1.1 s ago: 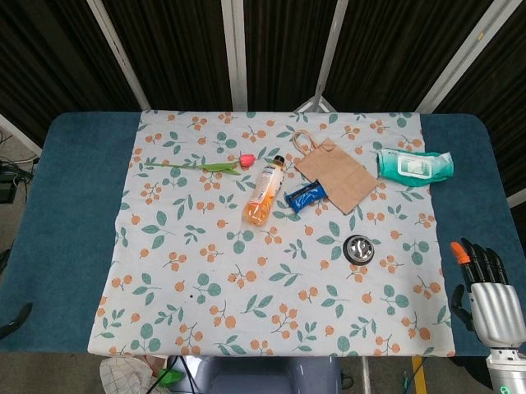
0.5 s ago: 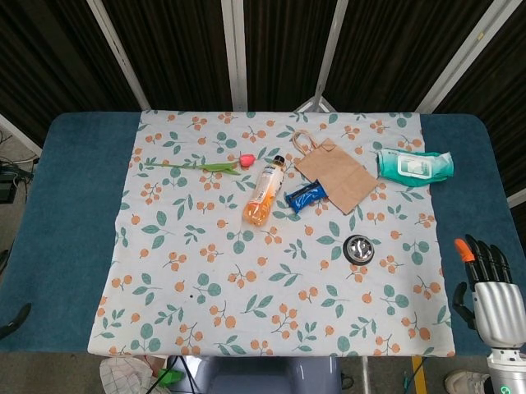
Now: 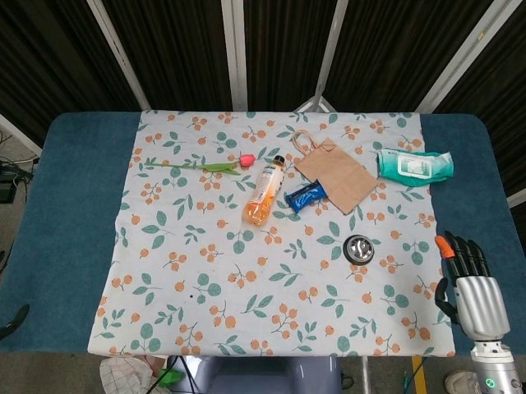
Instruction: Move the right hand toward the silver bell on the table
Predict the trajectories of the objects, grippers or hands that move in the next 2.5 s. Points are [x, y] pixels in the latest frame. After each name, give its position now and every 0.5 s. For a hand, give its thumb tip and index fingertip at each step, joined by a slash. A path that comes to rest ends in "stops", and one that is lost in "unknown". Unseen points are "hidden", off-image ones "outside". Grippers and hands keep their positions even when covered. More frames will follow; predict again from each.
left robot hand: [28, 305]/[3, 251] [28, 304]/[3, 250] [29, 301]/[4, 247] [31, 299]/[9, 245] stops
right robot hand: [445, 279]/[438, 238] [388, 251]/[376, 214] [363, 242]/[352, 212] [350, 240]/[341, 214] [341, 244]/[330, 217] [343, 236]/[333, 205]

